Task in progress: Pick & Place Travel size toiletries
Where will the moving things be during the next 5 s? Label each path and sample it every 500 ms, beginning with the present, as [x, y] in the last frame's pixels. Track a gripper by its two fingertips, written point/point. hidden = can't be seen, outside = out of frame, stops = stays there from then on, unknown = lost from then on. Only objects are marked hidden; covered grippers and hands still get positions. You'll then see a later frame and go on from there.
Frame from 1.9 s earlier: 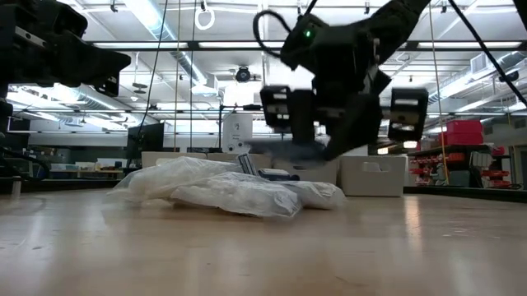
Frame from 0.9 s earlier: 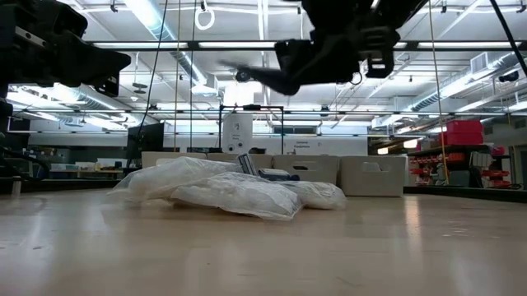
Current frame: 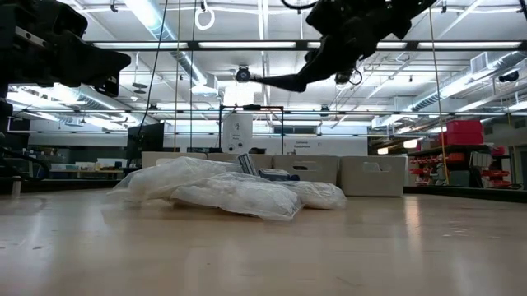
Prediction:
dark flat packet: [277, 81] [292, 76] [314, 105] [330, 117] [351, 129] [358, 150] hidden hidden hidden hidden hidden
robot's right gripper: [297, 82]/[292, 85] [313, 74]/[310, 77] [329, 102]/[333, 104] [343, 112]/[349, 115] [359, 122]/[366, 124] [363, 148]/[371, 150] [365, 154]/[374, 156] [362, 153]/[375, 156] [335, 134]/[347, 139] [319, 121]/[328, 127] [315, 116]/[321, 122]

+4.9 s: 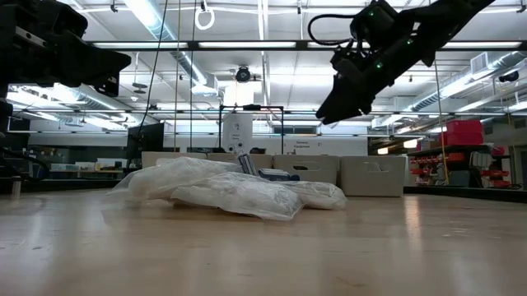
robot's right gripper: [316, 117]/[322, 123] [313, 114]/[317, 120] [295, 92]/[300, 102] [287, 97]/[291, 106] [295, 114]/[296, 122] [333, 159]/[330, 163] [350, 176]/[341, 177] [344, 176]/[327, 175] [341, 190]/[323, 190] [339, 203]/[324, 202] [339, 202]/[330, 202]

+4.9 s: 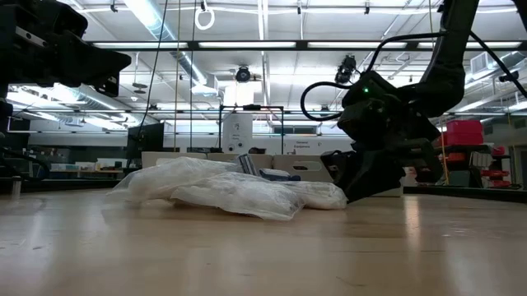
small white plastic pouch: [308, 194] [310, 194] [313, 194] [313, 193] [309, 175] [306, 140] [304, 104] [282, 71] [284, 93] [282, 94] [280, 90]
robot's right gripper: [340, 202]/[329, 202] [338, 203]/[333, 203] [336, 203]/[335, 203] [335, 199]/[335, 199] [327, 165]/[327, 165] [325, 126]/[325, 126] [311, 77]/[311, 77] [291, 43]/[291, 43] [289, 68]/[289, 68] [288, 68]/[288, 68] [281, 51]/[281, 51]

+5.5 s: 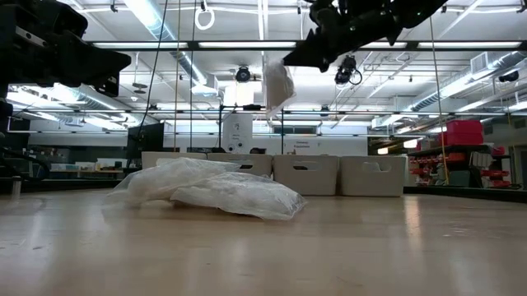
small white plastic pouch: [278, 86] [273, 87] [267, 89] [260, 101] [251, 119] [242, 138] [240, 135] [240, 167] hidden hidden hidden
robot's right gripper: [282, 62]/[282, 62] [280, 63]/[280, 63] [272, 64]/[272, 64] [260, 85]/[260, 85] [246, 105]/[246, 105] [243, 121]/[243, 121] [241, 115]/[241, 115] [237, 116]/[241, 117] [236, 116]/[243, 119] [227, 93]/[235, 97] [217, 75]/[223, 82]

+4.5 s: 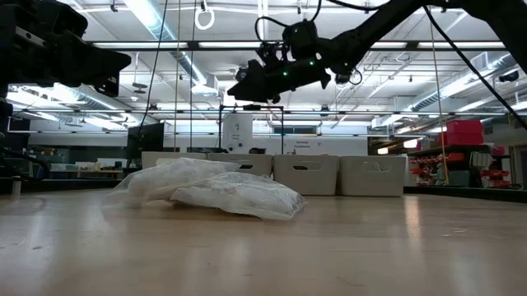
robot's right gripper: [227, 93]/[235, 97] [217, 75]/[223, 82] [222, 56]/[225, 62] [249, 76]/[250, 81] [319, 96]/[318, 99] [371, 106]/[370, 107] [395, 104]/[395, 104] [405, 92]/[405, 92] [414, 76]/[414, 77] [419, 73]/[419, 73] [419, 73]/[418, 73]

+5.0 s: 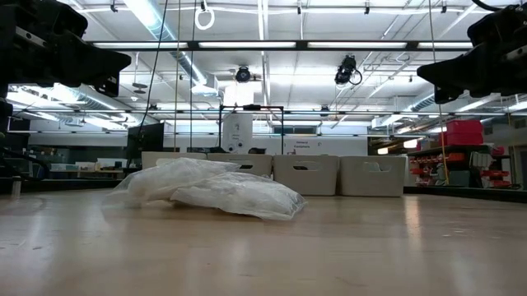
robot's left gripper: [128, 60]/[127, 59] [128, 59]/[127, 59] [128, 59]/[127, 58] [127, 29]/[126, 27] [134, 7]/[133, 5] outside [215, 13]/[214, 11] [233, 48]/[233, 47] [234, 47]/[234, 46] [239, 57]/[238, 57] [248, 78]/[247, 78]

